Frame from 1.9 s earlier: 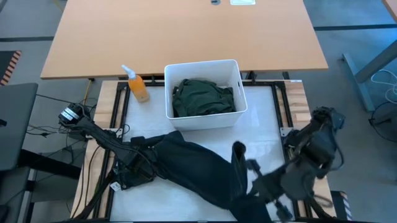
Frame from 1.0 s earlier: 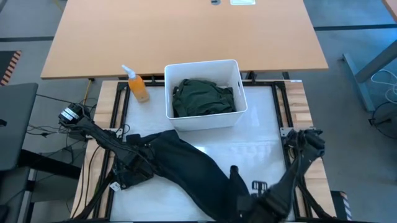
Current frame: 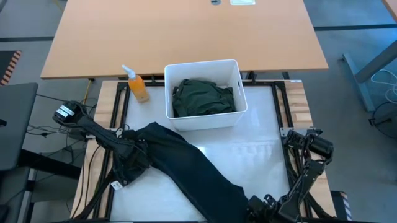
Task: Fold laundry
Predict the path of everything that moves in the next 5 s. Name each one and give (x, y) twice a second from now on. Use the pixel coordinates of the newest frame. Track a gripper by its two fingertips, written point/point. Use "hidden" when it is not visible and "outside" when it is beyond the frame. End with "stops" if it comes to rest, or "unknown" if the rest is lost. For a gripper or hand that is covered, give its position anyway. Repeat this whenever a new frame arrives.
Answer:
dark blue jeans: (184, 173) (185, 172) (185, 172) (185, 172) (185, 172) (184, 170) (186, 167) (179, 162) (177, 163) (179, 162) (189, 158)
robot's left gripper: (128, 147)/(128, 147) (131, 139)/(131, 144) (190, 163)/(188, 172) (232, 183)/(228, 191) (236, 189)/(232, 196) (231, 187)/(231, 187) (198, 167)/(198, 167) (162, 140)/(162, 140) (157, 143)/(157, 143) (157, 146)/(157, 146) (156, 151)/(156, 151)
robot's right gripper: (248, 218)/(252, 212) outside/(259, 216) (256, 215)/(258, 206) (250, 204)/(252, 194) (251, 203)/(253, 193) (252, 201)/(254, 191) (252, 199)/(254, 192) (241, 187)/(246, 179) (241, 192)/(245, 184) (241, 190)/(241, 190) (262, 158)/(262, 158)

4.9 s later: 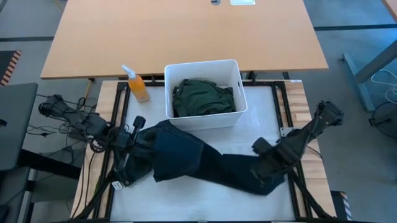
dark blue jeans: (189, 158) (191, 159) (191, 159) (191, 161) (190, 164) (190, 165) (191, 165) (191, 165) (191, 166) (191, 168) (193, 165)
robot's left gripper: (156, 150)/(156, 150) (153, 154)/(153, 154) (142, 145)/(142, 145) (144, 146)/(144, 146) (142, 148)/(142, 148) (146, 151)/(146, 151) (152, 157)/(152, 157) (156, 162)/(156, 162) (154, 168)/(154, 168) (167, 171)/(167, 171) (202, 169)/(202, 169)
robot's right gripper: (264, 158)/(264, 158) (262, 157)/(263, 156) (258, 152)/(259, 150) (221, 165)/(222, 165) (192, 173)/(192, 173) (227, 179)/(227, 179) (236, 170)/(237, 169) (212, 176)/(213, 171) (194, 174)/(197, 165) (198, 196)/(197, 191) (243, 190)/(243, 190)

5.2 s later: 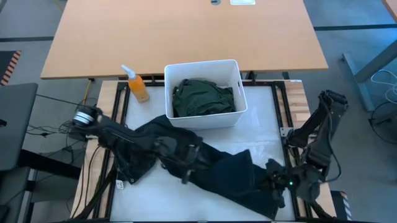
robot's left gripper: (214, 167)/(214, 167) (234, 171)/(234, 171) (237, 161)/(236, 166) (207, 158)/(205, 165) (185, 160)/(184, 166) (168, 160)/(168, 161) (167, 159)/(167, 159) (167, 160)/(167, 160) (168, 160)/(168, 160) (176, 161)/(176, 161) (181, 168)/(181, 168)
robot's right gripper: (254, 187)/(254, 187) (267, 207)/(267, 206) (274, 211)/(275, 210) (255, 178)/(256, 176) (250, 177)/(251, 168) (248, 182)/(248, 176) (242, 178)/(242, 173) (242, 180)/(242, 173) (248, 185)/(247, 183) (259, 191)/(259, 191) (283, 193)/(283, 193)

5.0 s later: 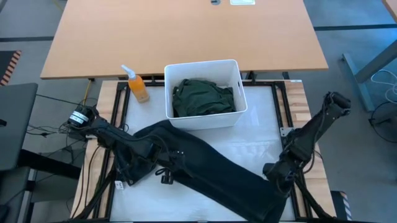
robot's left gripper: (181, 168)/(181, 168) (181, 173)/(181, 173) (184, 173)/(184, 173) (184, 173)/(184, 173) (184, 173)/(184, 173) (187, 173)/(187, 173) (189, 185)/(189, 185) (184, 187)/(183, 190) (201, 174)/(200, 179) (196, 161)/(196, 165) (194, 158)/(194, 163)
robot's right gripper: (283, 193)/(283, 193) (287, 189)/(288, 185) (261, 211)/(261, 204) (265, 222)/(265, 214) outside/(263, 217) (274, 221)/(274, 220) outside outside outside outside outside

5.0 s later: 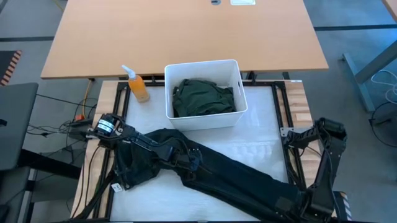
dark blue jeans: (201, 173) (201, 172) (200, 168) (197, 166) (192, 162) (188, 160) (185, 160) (186, 162) (186, 164) stops
robot's left gripper: (194, 158)/(194, 163) (192, 157)/(193, 162) (190, 153)/(190, 157) (186, 153)/(187, 158) (170, 146)/(171, 150) (161, 144)/(163, 148) (183, 157)/(184, 162) (181, 175)/(182, 180) (178, 179)/(178, 183) (192, 169)/(191, 174) (203, 158)/(203, 162)
robot's right gripper: outside outside/(297, 221) outside/(302, 221) (245, 199)/(246, 194) (244, 183)/(246, 179) (250, 183)/(251, 180) (241, 170)/(241, 169) (243, 167)/(244, 166) (250, 158)/(250, 158) (232, 186)/(232, 186) (232, 200)/(232, 199)

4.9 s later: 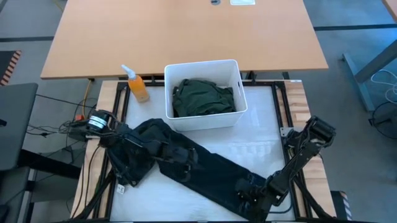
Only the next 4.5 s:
robot's left gripper: (202, 161)/(202, 166) (200, 140)/(201, 144) (204, 145)/(204, 146) (203, 158)/(203, 158) (198, 147)/(198, 147) (198, 146)/(198, 146) (198, 147)/(198, 147) (198, 144)/(198, 144) (200, 146)/(200, 146) (202, 147)/(202, 147)
robot's right gripper: (231, 196)/(231, 195) (235, 206)/(236, 205) (234, 198)/(235, 197) (249, 208)/(249, 208) (248, 218)/(248, 217) (249, 222)/(249, 221) (253, 211)/(253, 211) (256, 213)/(257, 212) (250, 208)/(250, 207) (256, 205)/(256, 205)

